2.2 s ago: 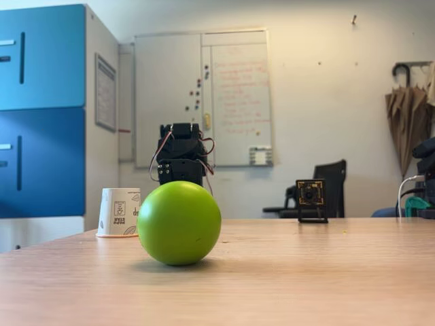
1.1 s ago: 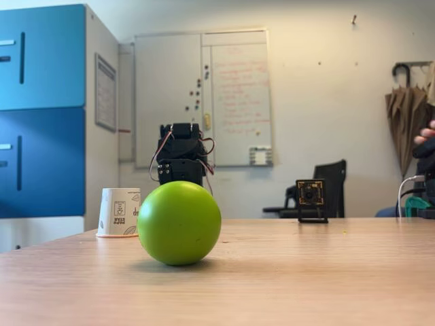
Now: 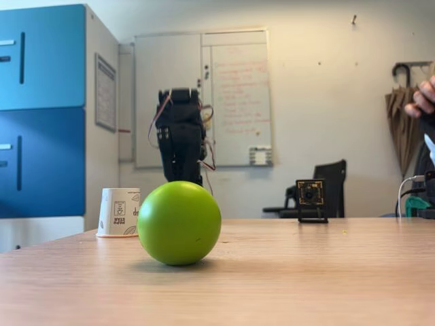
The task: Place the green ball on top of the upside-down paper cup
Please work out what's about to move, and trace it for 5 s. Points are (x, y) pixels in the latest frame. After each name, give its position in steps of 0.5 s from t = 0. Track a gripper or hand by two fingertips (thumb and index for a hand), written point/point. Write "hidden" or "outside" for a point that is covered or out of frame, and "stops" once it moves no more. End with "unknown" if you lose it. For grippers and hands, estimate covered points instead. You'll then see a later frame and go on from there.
green ball: (179, 223) (179, 223) (179, 223) (179, 223) (179, 223) (179, 223) (184, 218) (191, 211) (195, 157) (121, 30) (101, 68)
human hand: (428, 115)/(406, 109) outside outside outside outside outside outside outside outside (434, 83)/(421, 73) (431, 97)/(418, 90)
gripper: (179, 188)/(179, 188) (181, 138)/(181, 138) (186, 179)/(167, 176) (209, 191)/(150, 177) (225, 213)/(160, 198) (226, 235)/(160, 223) (221, 238)/(158, 224) (218, 235)/(178, 224) (226, 126)/(191, 97) (150, 14)/outside (116, 86)/(86, 69)

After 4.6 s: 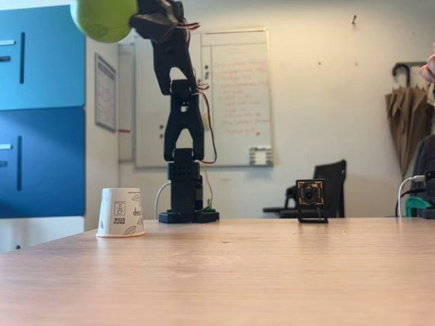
green ball: (103, 11) (100, 83) (115, 129) (127, 164) (125, 162) (122, 166) stops
human hand: (434, 83)/(421, 73) (431, 101)/(417, 94) (430, 112)/(416, 107) (429, 122)/(415, 117) (429, 122)/(415, 117) (429, 124)/(415, 120) (428, 130)/(414, 127) (424, 139)/(411, 138) (423, 146)/(409, 147) (424, 152)/(410, 153) outside
gripper: (130, 13)/outside (119, 107)/(89, 93) (136, 157)/(109, 147) (144, 170)/(117, 161) (143, 167)/(111, 155) (144, 171)/(104, 157) (146, 159)/(103, 142) (165, 107)/(140, 96) (185, 163)/(185, 163) (184, 220)/(184, 220) (184, 223)/(184, 223)

